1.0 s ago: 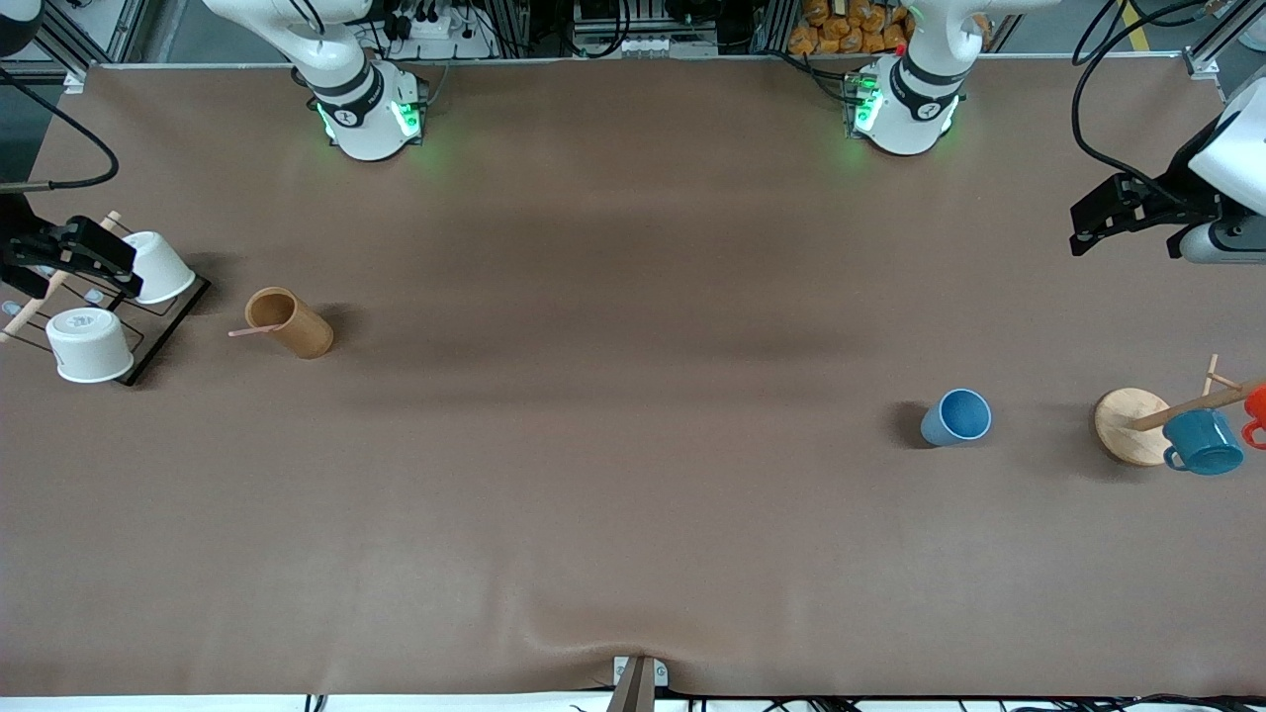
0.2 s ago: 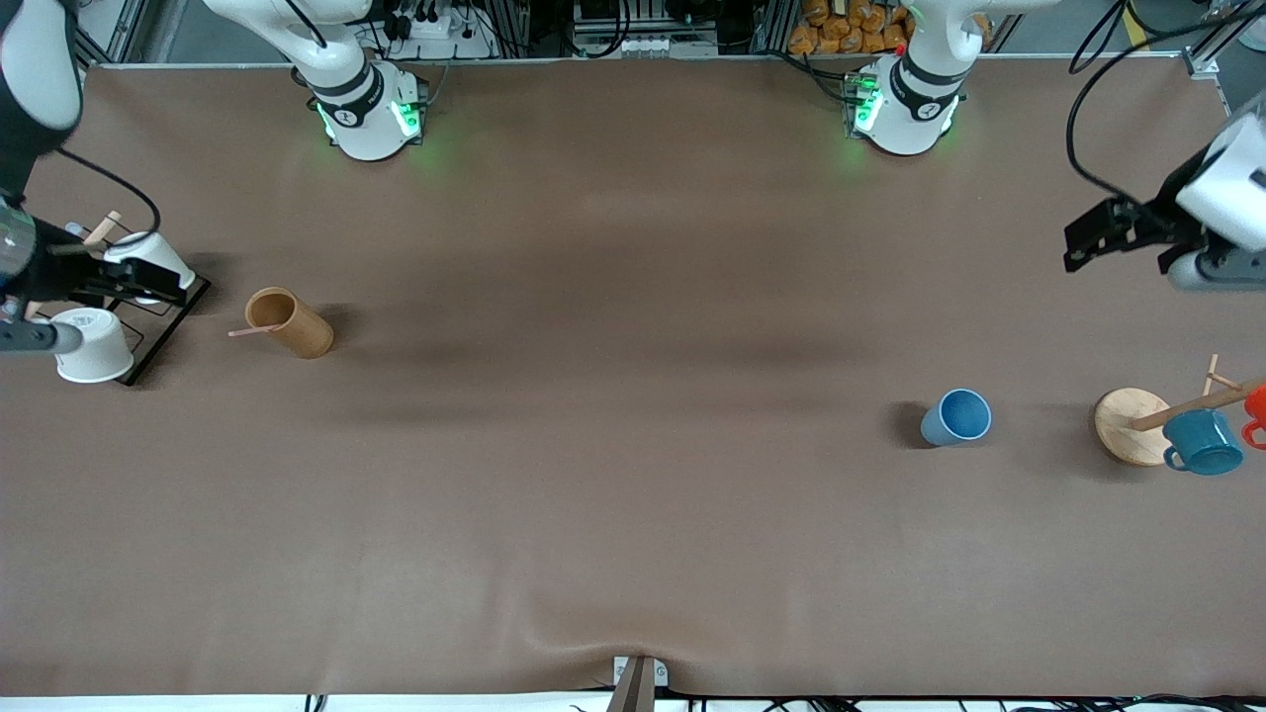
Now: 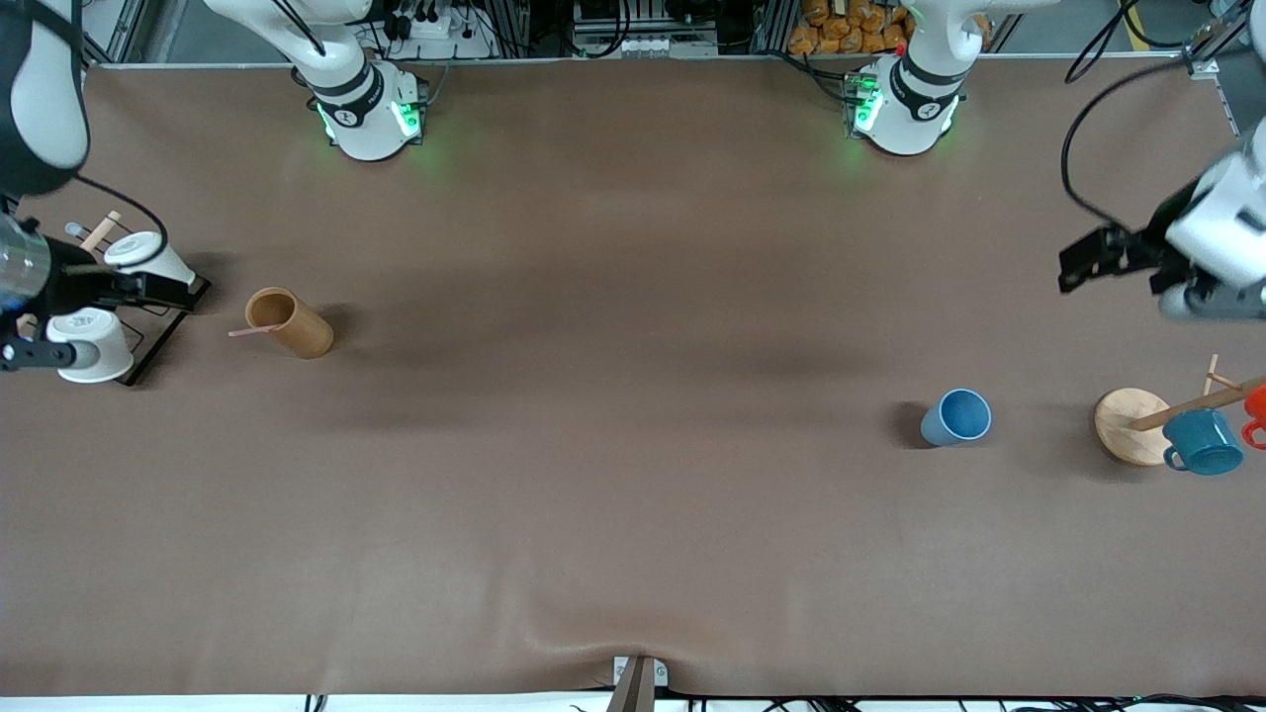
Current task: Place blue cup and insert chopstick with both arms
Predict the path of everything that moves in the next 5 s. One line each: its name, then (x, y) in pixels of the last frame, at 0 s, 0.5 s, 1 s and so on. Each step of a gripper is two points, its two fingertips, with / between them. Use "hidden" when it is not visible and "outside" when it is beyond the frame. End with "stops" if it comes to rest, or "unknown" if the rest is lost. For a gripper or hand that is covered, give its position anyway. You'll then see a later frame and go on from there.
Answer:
blue cup: (955, 417) (955, 417) (955, 417) (955, 417) (948, 420) (917, 413) (803, 372) (688, 332) (642, 312) (630, 304) (629, 303)
pink chopstick: (267, 328) (267, 328) (267, 328) (267, 328) (271, 327) (274, 324) (269, 310) (264, 297) (324, 315) (386, 317) (464, 297)
robot's left gripper: (1065, 288)/(1149, 288) (1000, 402)/(1068, 403) (961, 424)/(1021, 428) (965, 427)/(1018, 429) (979, 428)/(987, 429) (950, 419)/(953, 420) (816, 371)/(819, 371) (703, 324)/(706, 324) (659, 306)/(662, 305) (643, 304)/(653, 302) (629, 318)/(676, 307)
robot's right gripper: (116, 303)/(188, 304) (154, 319)/(217, 323) (204, 331)/(241, 334) (218, 334)/(247, 337) (236, 332)/(246, 333) (238, 326)/(243, 326) (200, 289)/(207, 290) (195, 285)/(203, 285) (282, 301)/(289, 302) (349, 315)/(355, 316) (428, 288)/(434, 291)

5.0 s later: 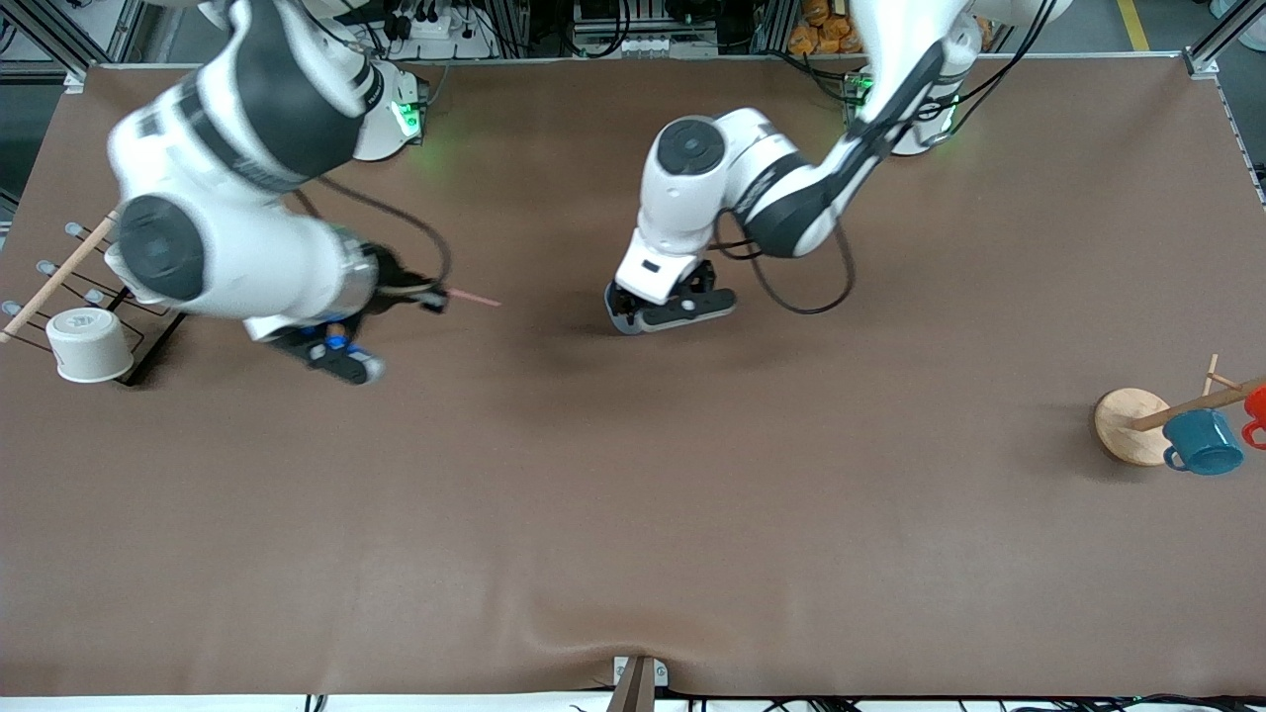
pink chopstick: (467, 297) (595, 276) (630, 286) (630, 294) (626, 311) stops
robot's left gripper: (630, 318)/(678, 307) (700, 347)/(761, 328) (806, 373)/(872, 357) (938, 363)/(1011, 354) (1020, 322)/(1101, 313) (1077, 267)/(1167, 263) (1086, 246)/(1175, 241) (1074, 230)/(1163, 227) (1073, 231)/(1161, 228) (1065, 238)/(1151, 236) (1064, 245)/(1149, 243)
robot's right gripper: (432, 287)/(438, 289) (561, 249)/(566, 252) (612, 253)/(617, 256) (600, 257)/(617, 269) (531, 249)/(578, 292) (420, 269)/(478, 307) (263, 323)/(335, 332) (83, 340)/(163, 330) (31, 283)/(114, 273) (33, 249)/(115, 240) (27, 250)/(111, 241)

